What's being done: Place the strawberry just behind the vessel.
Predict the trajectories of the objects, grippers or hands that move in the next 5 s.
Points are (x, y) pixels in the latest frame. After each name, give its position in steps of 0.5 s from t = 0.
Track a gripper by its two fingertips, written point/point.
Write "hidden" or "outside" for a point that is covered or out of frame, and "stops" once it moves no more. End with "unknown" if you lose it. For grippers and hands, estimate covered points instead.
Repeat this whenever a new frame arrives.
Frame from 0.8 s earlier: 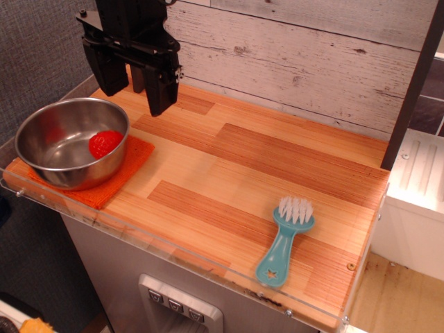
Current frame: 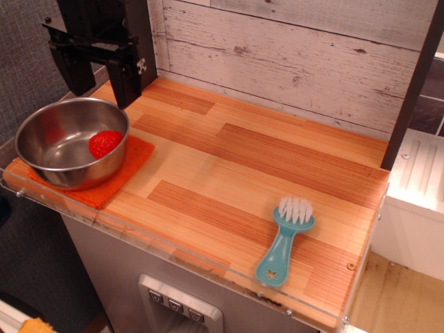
red toy strawberry: (106, 146) (106, 146) (106, 146) (106, 146) (105, 145) (106, 143) (103, 142) (100, 140) (97, 141) (95, 141) (99, 138)
black robot gripper: (83, 92)/(125, 106) (61, 108)/(99, 125) (56, 135)/(93, 152) (60, 151)/(98, 164) (72, 153)/(110, 160) (80, 150)/(115, 157) (76, 141)/(105, 146) (72, 131)/(94, 134) (66, 130)/(95, 134) (71, 140)/(113, 146) (82, 142)/(119, 147)

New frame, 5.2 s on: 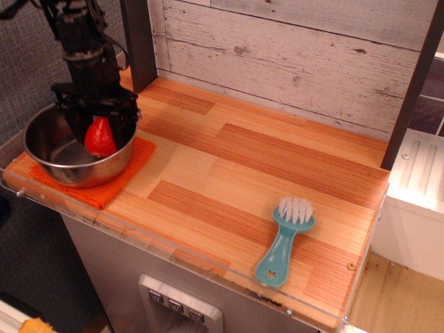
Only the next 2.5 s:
red toy strawberry: (101, 137) (110, 64) (170, 65) (162, 94) (149, 119) (185, 111)
black robot gripper: (86, 142)/(121, 147) (94, 70)/(131, 74) (153, 68)/(188, 76) (144, 86)/(183, 97) (138, 90)/(175, 101) (120, 48)/(164, 57)

